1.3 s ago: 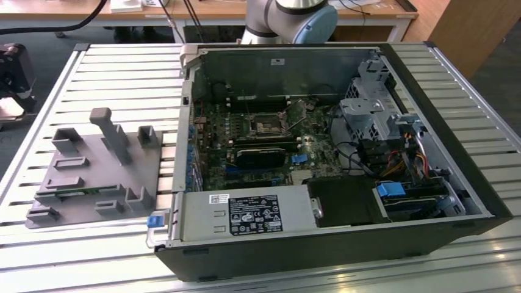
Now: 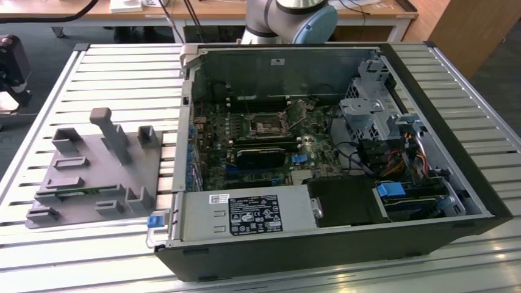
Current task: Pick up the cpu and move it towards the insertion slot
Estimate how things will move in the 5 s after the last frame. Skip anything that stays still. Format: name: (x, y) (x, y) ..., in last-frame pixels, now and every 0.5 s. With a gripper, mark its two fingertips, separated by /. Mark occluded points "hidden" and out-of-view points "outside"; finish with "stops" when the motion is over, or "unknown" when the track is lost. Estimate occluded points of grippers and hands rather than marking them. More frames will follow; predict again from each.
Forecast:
square silver CPU: (2, 102) (2, 97) (1, 93) (0, 90) hidden hidden hidden hidden hidden (7, 75) (13, 75)
gripper: (22, 101)/outside (19, 97)/outside (14, 91)/outside (10, 85)/outside (6, 81)/outside (2, 76)/outside (5, 74)/outside (12, 74)/outside (19, 74)/outside (27, 73)/outside (34, 73)/outside

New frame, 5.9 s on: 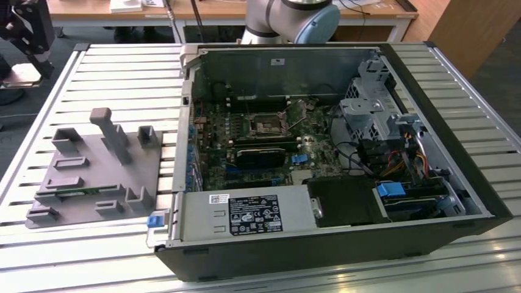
square silver CPU: (22, 75) (26, 75) (30, 75) (34, 75) (38, 74) (42, 74) (46, 74) (50, 74) (53, 74) (56, 74) (59, 74)
gripper: (44, 73)/(8, 75) (48, 73)/(12, 75) (52, 73)/(16, 74) (56, 73)/(20, 74) (60, 73)/(24, 74) (64, 73)/(28, 74) (67, 72)/(32, 74) (71, 72)/(36, 74) (75, 72)/(39, 74) (78, 72)/(43, 74) (80, 72)/(45, 74)

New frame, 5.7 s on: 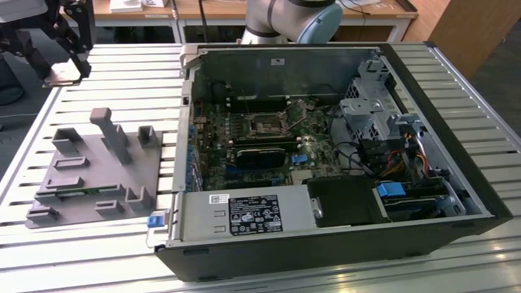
square silver CPU: (63, 74) (65, 74) (67, 74) (70, 74) (72, 74) (75, 74) (77, 74) (79, 74) (82, 74) (85, 74) (87, 74)
gripper: (83, 72)/(48, 74) (85, 72)/(51, 74) (87, 72)/(53, 74) (90, 72)/(55, 74) (93, 72)/(59, 73) (96, 72)/(61, 73) (98, 72)/(63, 73) (100, 72)/(65, 73) (101, 72)/(67, 73) (104, 72)/(70, 73) (108, 72)/(73, 73)

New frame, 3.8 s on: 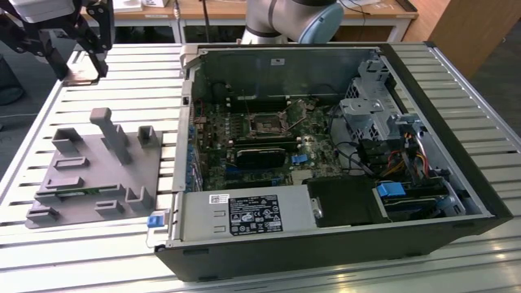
square silver CPU: (81, 74) (84, 74) (86, 74) (90, 74) (93, 74) (95, 74) (98, 74) (100, 74) (105, 74) (109, 73) (114, 73)
gripper: (101, 72)/(66, 73) (103, 72)/(68, 73) (106, 72)/(72, 73) (109, 72)/(75, 73) (112, 71)/(78, 73) (115, 71)/(81, 73) (118, 71)/(84, 73) (120, 71)/(86, 73) (124, 71)/(90, 73) (128, 71)/(95, 73) (134, 71)/(100, 73)

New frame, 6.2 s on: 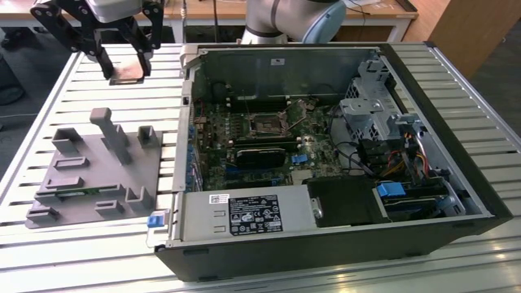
square silver CPU: (126, 72) (131, 72) (135, 72) (141, 71) (151, 70) (160, 70) (168, 68) (175, 68) (183, 67) (190, 66) (197, 65)
gripper: (145, 71)/(112, 72) (149, 71)/(116, 72) (153, 70)/(120, 72) (158, 69)/(126, 71) (167, 68)/(135, 70) (177, 67)/(145, 69) (185, 67)/(153, 68) (192, 66)/(161, 68) (199, 66)/(168, 67) (206, 65)/(175, 67) (213, 65)/(182, 66)

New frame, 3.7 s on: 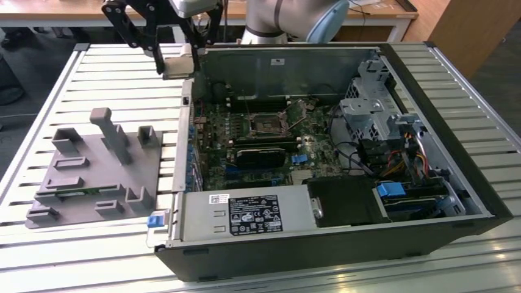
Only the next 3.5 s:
square silver CPU: (178, 68) (185, 67) (192, 66) (199, 65) (206, 64) (212, 63) (217, 60) (222, 58)
gripper: (195, 66)/(164, 68) (202, 66)/(171, 67) (209, 65)/(178, 67) (215, 65)/(185, 66) (221, 64)/(191, 65) (227, 63)/(198, 64) (232, 60)/(203, 61) (237, 57)/(209, 58)

